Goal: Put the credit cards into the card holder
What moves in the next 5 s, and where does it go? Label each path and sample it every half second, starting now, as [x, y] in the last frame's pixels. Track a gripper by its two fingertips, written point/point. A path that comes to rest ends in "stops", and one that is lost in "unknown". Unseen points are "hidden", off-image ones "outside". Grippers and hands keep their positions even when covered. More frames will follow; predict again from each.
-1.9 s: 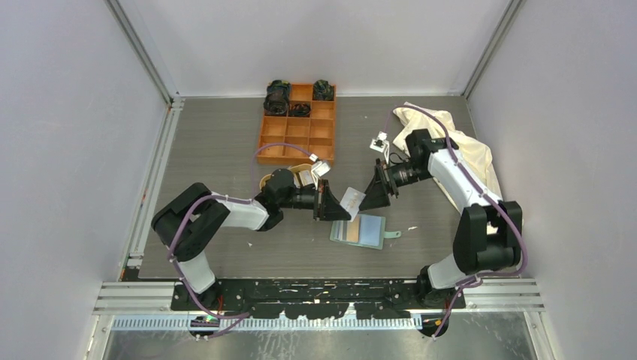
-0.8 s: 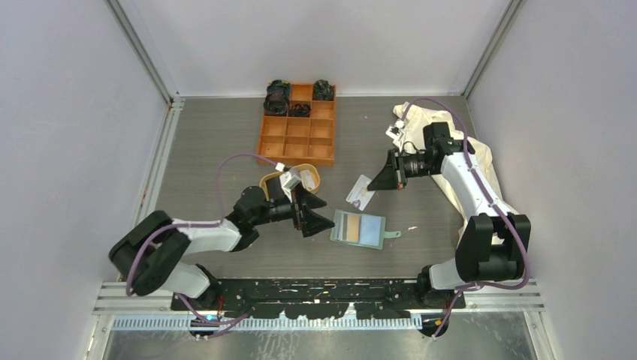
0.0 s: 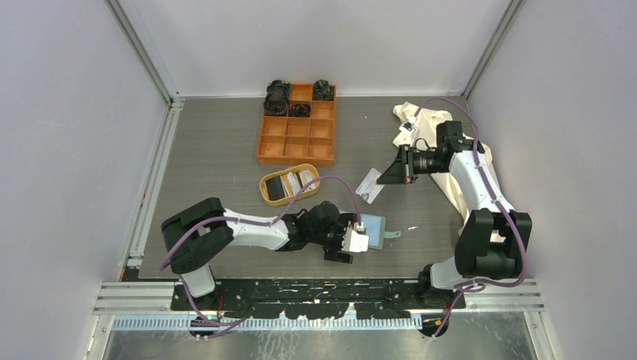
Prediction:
white credit card: [370, 185] [372, 186] [366, 190] [360, 193] [358, 195] [355, 197] [353, 202] [351, 205] [346, 204] stops
green card holder: [358, 230] [352, 205] stops
robot's left gripper: [352, 227]/[349, 254] [343, 204]/[346, 213] [325, 208]/[338, 228] [315, 206]/[329, 204] [313, 209]/[326, 208] [316, 206]/[330, 205] [321, 204]/[332, 203] [322, 204]/[332, 204] [323, 204]/[333, 204] [315, 207]/[328, 208] [301, 195]/[325, 201]
robot's right gripper: [378, 181]/[378, 181] [380, 180]/[380, 180] [371, 181]/[371, 181] [364, 187]/[364, 187] [363, 188]/[363, 188] [358, 191]/[359, 191] [356, 197]/[356, 197] [357, 201]/[357, 201] [352, 199]/[352, 199] [348, 197]/[352, 199] [350, 191]/[358, 192]

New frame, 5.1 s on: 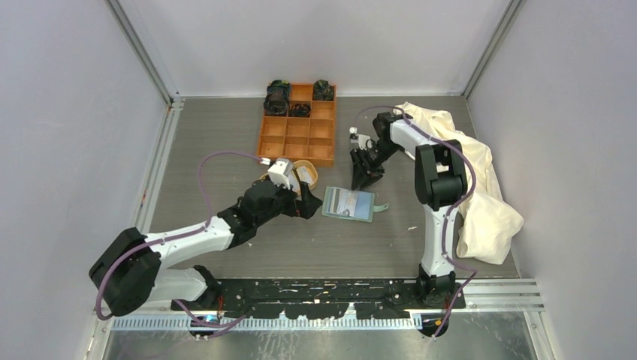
robot's left gripper: [298, 194]/[321, 200] [309, 200]/[323, 201] [317, 206]/[333, 208] [320, 205]/[336, 207] [320, 206]/[333, 207] [327, 207]/[340, 209] [327, 212]/[341, 213] [332, 209]/[343, 209] [328, 211]/[341, 211] [322, 213]/[335, 211] [324, 210]/[337, 205]
robot's right gripper: [353, 189]/[360, 189] [360, 195]/[360, 195] [354, 204]/[354, 204] [343, 198]/[344, 198] [356, 201]/[356, 201] [348, 203]/[348, 203] [355, 193]/[358, 193] [352, 202]/[355, 202] [352, 199]/[357, 200] [361, 194]/[362, 194] [355, 200]/[356, 200]

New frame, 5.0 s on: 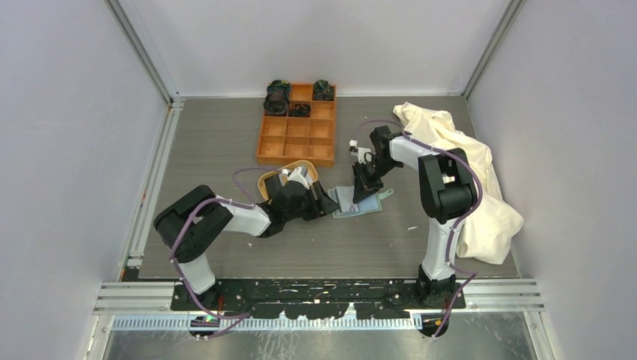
green card holder: [356, 201] [357, 201] [358, 200] [360, 199] [362, 196] [361, 195] [358, 196] [350, 201] [341, 209] [341, 213] [345, 212]
robot's left gripper: [325, 209]/[337, 205] [332, 206]/[344, 201] [334, 205]/[345, 201] [336, 206]/[345, 202] [338, 204]/[347, 201] [358, 189]/[367, 187] [362, 191]/[371, 189] [328, 194]/[339, 195] [292, 216]/[304, 217] [283, 222]/[296, 223] [283, 223]/[296, 224]
robot's right gripper: [355, 201]/[356, 201] [357, 204]/[358, 203] [360, 193]/[364, 193] [375, 196]/[384, 196] [376, 196]/[382, 198] [372, 191]/[376, 194] [371, 190]/[375, 193] [378, 186]/[379, 186] [349, 202]/[350, 200] [349, 211]/[350, 207] [348, 233]/[349, 220]

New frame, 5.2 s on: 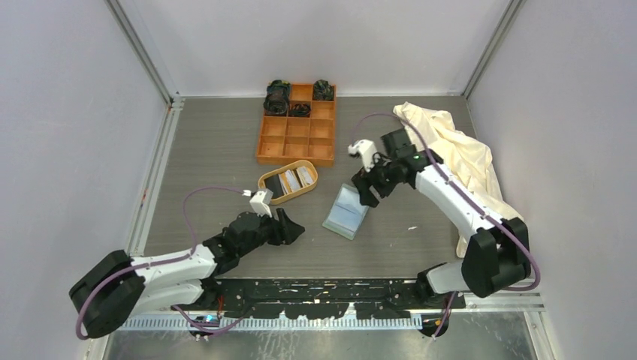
green card holder: [347, 212] [347, 212] [343, 219] [337, 230] [338, 232] [340, 233] [339, 233] [337, 233] [336, 231] [340, 228] [346, 225]
robot's left gripper: [291, 226]/[303, 227] [307, 225]/[317, 226] [308, 222]/[318, 223] [304, 219]/[315, 219] [313, 207]/[324, 207] [327, 215]/[332, 215] [328, 224]/[330, 224] [328, 224]/[330, 223] [328, 224]/[330, 223] [325, 224]/[328, 224] [309, 210]/[316, 213]
robot's right gripper: [361, 203]/[374, 187] [362, 198]/[374, 198] [357, 201]/[358, 200] [349, 224]/[350, 222] [344, 235]/[345, 231] [346, 236]/[347, 232] [345, 245]/[348, 231] [349, 248]/[350, 225] [356, 250]/[351, 223] [346, 228]/[345, 215] [352, 218]/[353, 211]

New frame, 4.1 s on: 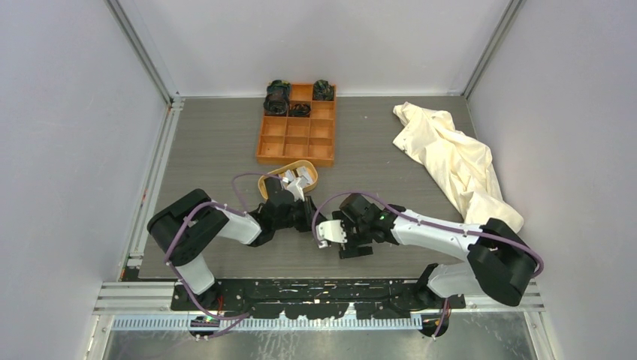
green card holder: [335, 231] [341, 228] [347, 224] [352, 222] [353, 225] [352, 227] [351, 229] stops
robot's left gripper: [328, 224]/[330, 223] [321, 227]/[324, 226] [302, 215]/[310, 220] [305, 216]/[319, 239] [322, 222]/[330, 244] [326, 226]/[333, 248] [330, 224]/[338, 247] [341, 227]/[344, 240] [340, 235]/[342, 240] [342, 236]/[345, 237] [346, 237]/[349, 238]
robot's right gripper: [356, 247]/[351, 221] [346, 224]/[345, 215] [353, 219]/[354, 212] [355, 226]/[355, 223] [356, 226]/[356, 223] [355, 228]/[354, 225] [353, 231]/[353, 227] [353, 232]/[352, 228] [356, 226]/[355, 207] [355, 232]/[350, 212] [354, 229]/[352, 213]

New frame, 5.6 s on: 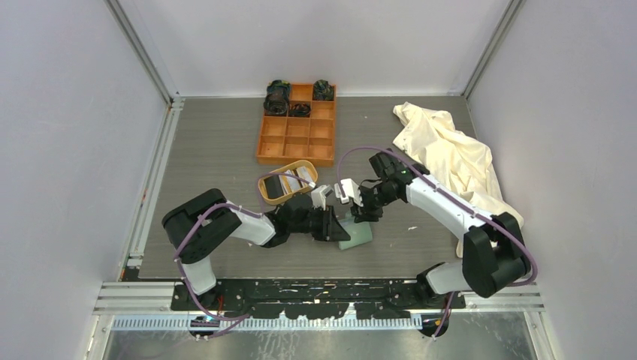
robot's left gripper: [346, 238]/[349, 238] [346, 238]/[349, 238] [346, 239]/[349, 240] [346, 239]/[349, 240] [343, 240]/[349, 240] [344, 240]/[348, 239] [345, 240]/[349, 239] [345, 239]/[349, 238] [334, 236]/[343, 234] [314, 225]/[331, 230] [340, 223]/[340, 223]
robot's right gripper: [355, 221]/[354, 212] [353, 215]/[352, 208] [352, 214]/[351, 208] [352, 211]/[352, 211] [352, 213]/[352, 213] [352, 224]/[352, 224] [353, 234]/[353, 234] [361, 244]/[356, 226] [358, 236]/[354, 218] stops

